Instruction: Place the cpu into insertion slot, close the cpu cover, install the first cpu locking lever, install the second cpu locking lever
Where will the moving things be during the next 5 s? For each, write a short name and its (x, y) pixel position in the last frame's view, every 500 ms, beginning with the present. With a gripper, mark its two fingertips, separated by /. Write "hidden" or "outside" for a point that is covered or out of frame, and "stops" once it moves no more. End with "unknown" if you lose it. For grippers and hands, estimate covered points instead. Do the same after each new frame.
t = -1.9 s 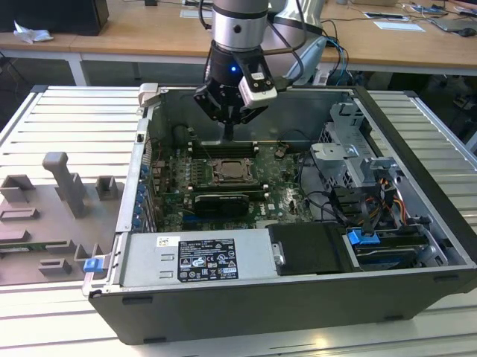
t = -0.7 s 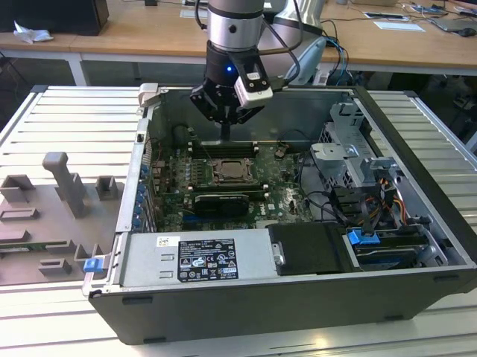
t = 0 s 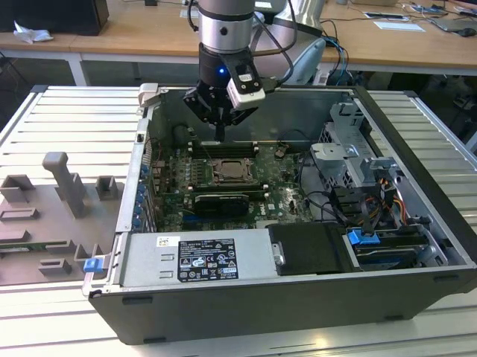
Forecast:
gripper: (220, 142)/(220, 142) (220, 145)/(220, 145) (219, 148)/(219, 148) (209, 150)/(209, 150) (198, 152)/(198, 152) (195, 152)/(194, 152) (193, 147)/(192, 147) (192, 145)/(192, 145) stops

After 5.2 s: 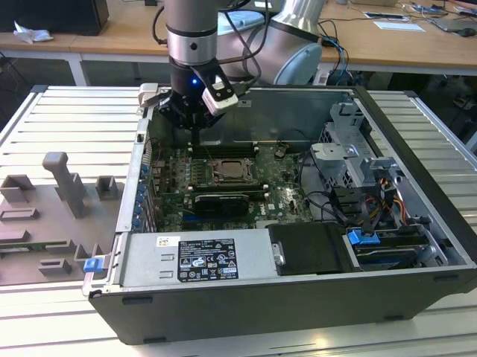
metal cpu locking lever: (206, 150) (210, 149) (214, 148) (218, 148) (221, 150) (225, 151) (228, 152) stops
gripper: (196, 144)/(196, 144) (200, 144)/(200, 144) (209, 144)/(209, 144) (220, 145)/(220, 145) (224, 144)/(224, 144) (225, 144)/(225, 144) (227, 147)/(226, 147) (230, 148)/(230, 148) (231, 148)/(231, 148) (232, 149)/(232, 149) (235, 150)/(235, 150)

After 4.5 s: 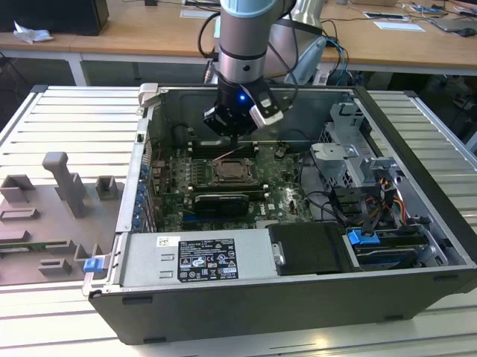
gripper: (232, 149)/(232, 149) (235, 150)/(235, 150) (237, 151)/(236, 151) (238, 153)/(237, 153) (238, 155)/(238, 155) stops

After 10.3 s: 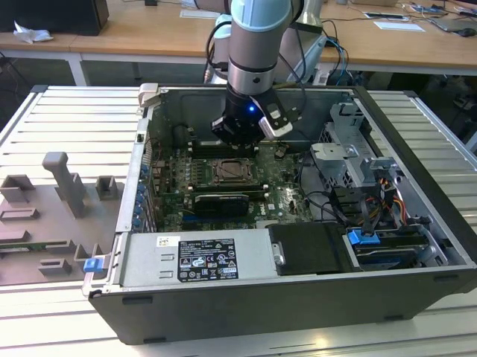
gripper: (240, 157)/(240, 157) (241, 151)/(240, 151) (241, 148)/(241, 148) (241, 149)/(241, 150) (241, 152)/(241, 152) (241, 152)/(241, 152) (242, 147)/(242, 147) (243, 154)/(243, 154) (243, 157)/(243, 157) (244, 164)/(243, 164) (243, 171)/(243, 171)

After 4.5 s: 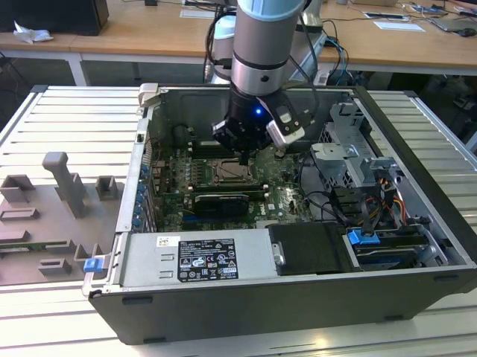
gripper: (244, 164)/(243, 164) (243, 171)/(243, 171) (237, 173)/(237, 173) (232, 175)/(231, 175) (231, 178)/(231, 178) (224, 179)/(223, 179) (221, 180)/(221, 180) (221, 183)/(221, 183) (220, 182)/(220, 182) (220, 183)/(220, 183) (216, 183)/(216, 183)

